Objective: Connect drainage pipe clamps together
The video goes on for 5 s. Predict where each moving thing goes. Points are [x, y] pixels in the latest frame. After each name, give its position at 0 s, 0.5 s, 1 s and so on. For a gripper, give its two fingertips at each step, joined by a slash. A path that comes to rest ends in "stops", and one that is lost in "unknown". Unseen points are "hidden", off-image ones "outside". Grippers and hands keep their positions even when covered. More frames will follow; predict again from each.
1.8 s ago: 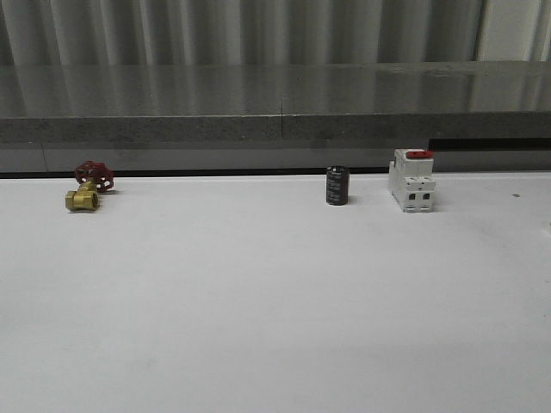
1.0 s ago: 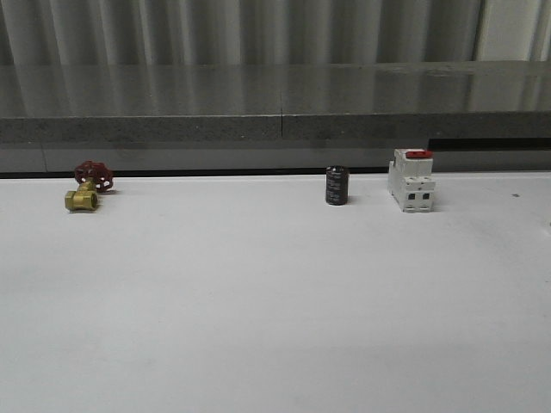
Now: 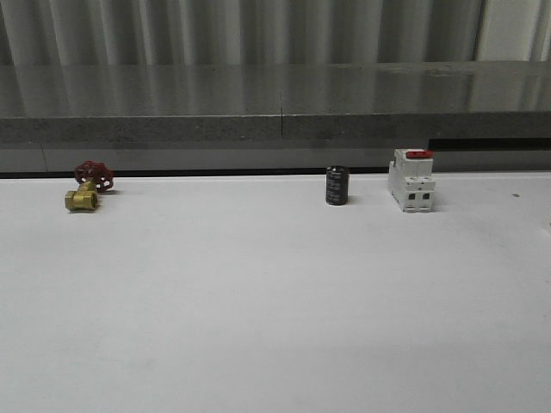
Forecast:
white half-ring pipe clamp: hidden hidden hidden hidden hidden hidden hidden hidden [2, 157] [93, 163] [191, 204]
robot's left gripper: outside outside outside outside outside outside outside outside outside [73, 171]/[90, 169] [164, 217]/[180, 215]

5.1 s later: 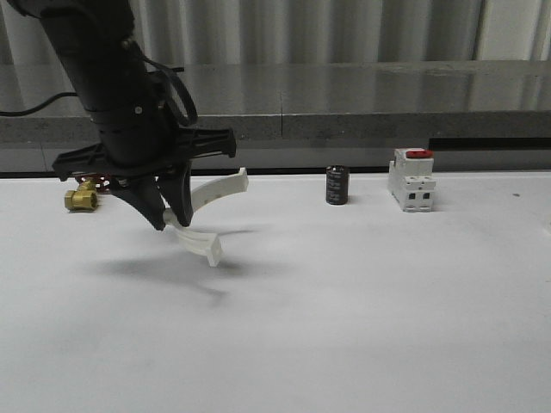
white half-ring pipe clamp: [203, 217] [201, 252] [201, 256] stops
robot's left gripper: [168, 227]/[184, 226] [166, 261]/[182, 259] [163, 262]/[185, 259] [150, 240]/[202, 239] [93, 85]/[143, 83] outside outside outside outside stops

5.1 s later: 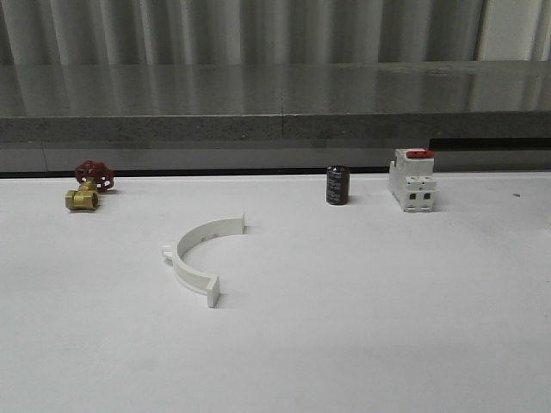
white half-ring pipe clamp: hidden hidden hidden hidden hidden hidden [369, 189] [290, 232] [266, 250] [265, 253] [263, 257]
robot's right gripper: outside outside outside outside outside outside [388, 188]/[409, 188] [292, 235]/[312, 234] [284, 246]/[304, 245] [293, 246]/[312, 246] [286, 250]/[306, 251]

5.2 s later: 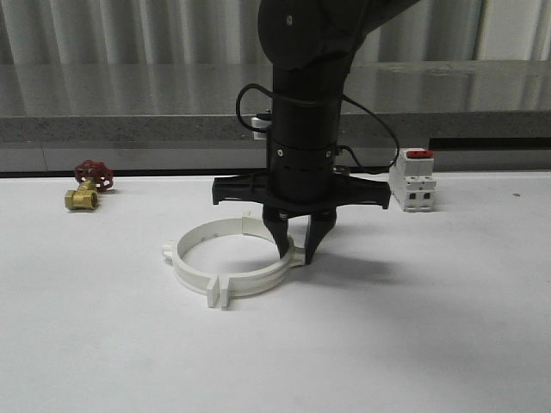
robot's right gripper: [285, 261]/[304, 262] [266, 260]/[296, 264] [254, 231]/[300, 234] [381, 98]/[431, 102] outside outside outside outside outside outside outside

